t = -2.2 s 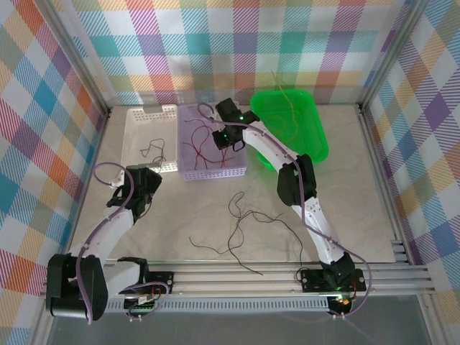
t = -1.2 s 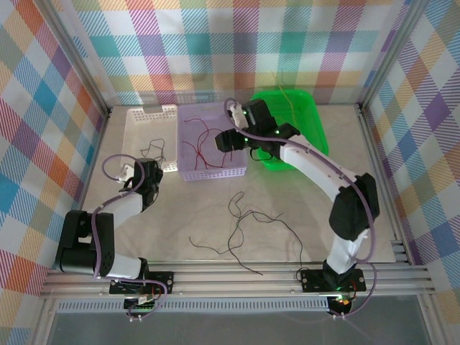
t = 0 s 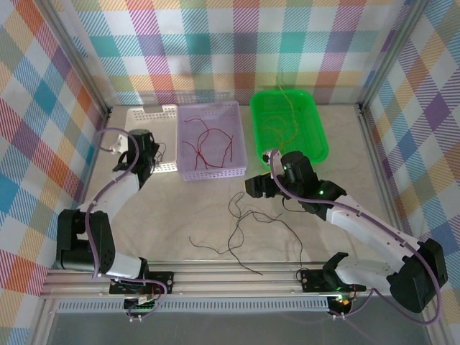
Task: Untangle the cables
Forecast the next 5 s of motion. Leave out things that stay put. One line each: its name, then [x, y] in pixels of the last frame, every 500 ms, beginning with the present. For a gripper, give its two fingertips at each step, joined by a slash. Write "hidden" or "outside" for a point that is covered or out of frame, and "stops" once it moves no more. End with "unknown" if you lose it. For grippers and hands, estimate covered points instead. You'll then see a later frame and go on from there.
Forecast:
black cable: [236, 222] [236, 222] [236, 222] [236, 222] [237, 221] [239, 211] [240, 202] [240, 195] stops
robot's left gripper: [147, 147]/[147, 147] [146, 130]/[146, 130] [138, 134]/[159, 119] [137, 147]/[162, 133] [135, 160]/[159, 146] [134, 158]/[159, 144] [150, 156]/[175, 145] [181, 161]/[198, 152] [221, 177]/[229, 180] [231, 184]/[238, 188] [235, 186]/[237, 187]
robot's right gripper: [246, 183]/[260, 177] [254, 200]/[268, 193] [258, 216]/[273, 210] [244, 234]/[259, 226] [240, 240]/[252, 235] [246, 235]/[246, 235] [236, 205]/[236, 205] [239, 164]/[239, 164] [233, 169]/[233, 169] [231, 170]/[231, 170] [230, 173]/[230, 173]

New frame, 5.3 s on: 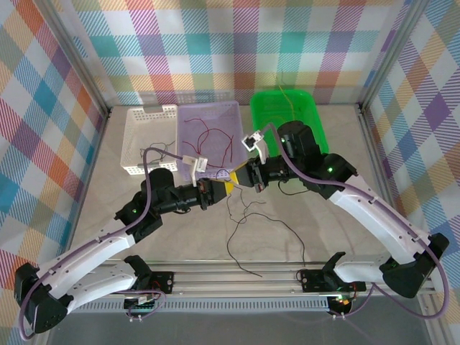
black cable: [237, 196] [233, 195] [223, 178] [210, 149] [203, 136] [196, 126] [192, 129] [188, 132] [180, 132] [169, 127] [177, 128]
black cable: [264, 239] [265, 240] [258, 237] [240, 226] [223, 207] [208, 193] [199, 197] [194, 199] [204, 195] [185, 183] [187, 189]
robot's left gripper: [233, 185]/[233, 185] [224, 181]/[224, 181] [211, 163]/[211, 163] [197, 109]/[197, 109] [198, 91]/[198, 91] [186, 93]/[186, 93] [189, 97]/[189, 97] [185, 96]/[185, 96] [160, 88]/[160, 88] [158, 83]/[158, 83] [169, 84]/[169, 84]
robot's right gripper: [232, 175]/[232, 175] [254, 172]/[264, 165] [269, 183]/[288, 174] [259, 203]/[275, 195] [221, 214]/[235, 204] [195, 196]/[210, 185] [179, 192]/[195, 182] [184, 186]/[185, 186] [203, 194]/[203, 194] [206, 215]/[210, 211] [196, 214]/[205, 204]

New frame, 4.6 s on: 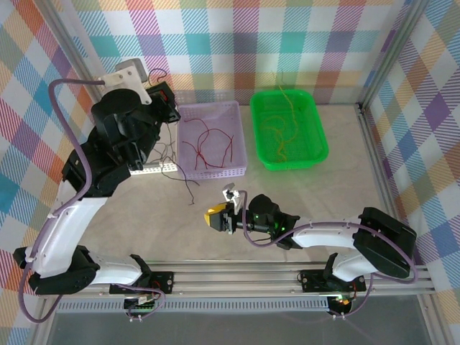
black cable: [167, 126] [178, 129] [177, 127] [166, 121] [152, 114] [143, 105] [138, 117] [150, 137] [160, 145] stops
black cable: [180, 180] [190, 190] [200, 195] [218, 199] [248, 199] [267, 205] [264, 208] [261, 208] [268, 208] stops
robot's left gripper: [163, 83]/[163, 83] [170, 84]/[170, 84] [170, 84]/[170, 84] [138, 73]/[138, 73] [135, 62]/[135, 62] [112, 56]/[112, 56] [126, 61]/[126, 61] [138, 91]/[138, 91] [150, 116]/[150, 116] [155, 129]/[155, 129] [144, 130]/[146, 129]
robot's right gripper: [205, 215]/[209, 211] [192, 213]/[201, 203] [197, 209]/[197, 209] [242, 211]/[242, 211] [265, 208]/[265, 208] [272, 209]/[272, 209] [274, 215]/[274, 215] [275, 217]/[275, 217] [281, 216]/[281, 216] [283, 217]/[283, 217] [285, 218]/[285, 218]

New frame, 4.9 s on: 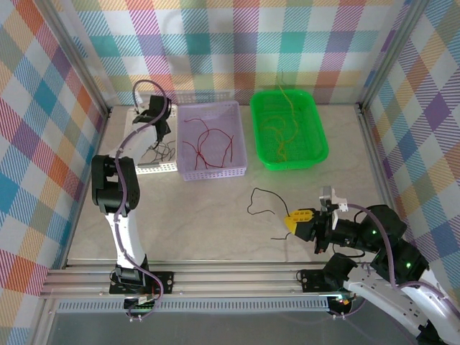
black cable: [270, 211] [269, 211] [270, 209] [269, 203] [249, 184] [218, 159] [188, 142] [170, 131] [153, 124] [153, 132] [156, 135]
robot's left gripper: [149, 131]/[150, 131] [141, 125]/[146, 124] [136, 121]/[154, 113] [121, 127]/[147, 111] [116, 171]/[143, 159] [114, 190]/[140, 177] [108, 192]/[134, 177] [108, 192]/[134, 177] stops
robot's right gripper: [284, 218]/[284, 218] [285, 219]/[285, 219] [285, 217]/[285, 217] [284, 209]/[284, 209] [259, 186]/[259, 186] [227, 153]/[227, 153] [187, 122]/[187, 122] [167, 117]/[167, 117] [158, 108]/[158, 108] [156, 117]/[156, 117] [162, 133]/[162, 133]

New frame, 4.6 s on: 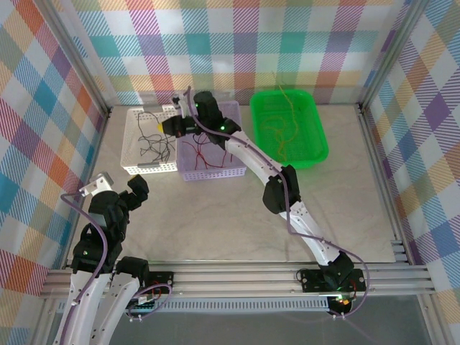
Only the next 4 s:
robot's left gripper: [110, 191]/[136, 177] [111, 191]/[137, 177] [111, 191]/[137, 177] [111, 191]/[137, 177] [111, 190]/[137, 176] [114, 190]/[140, 176] [126, 185]/[153, 177] [135, 187]/[161, 181] [141, 174]/[166, 169]
robot's right gripper: [158, 127]/[158, 127] [161, 131]/[161, 131] [162, 121]/[162, 121] [167, 139]/[167, 139] [156, 143]/[167, 140] [162, 117]/[184, 106] [284, 142]/[311, 140] [318, 168]/[343, 175] [306, 171]/[330, 173]

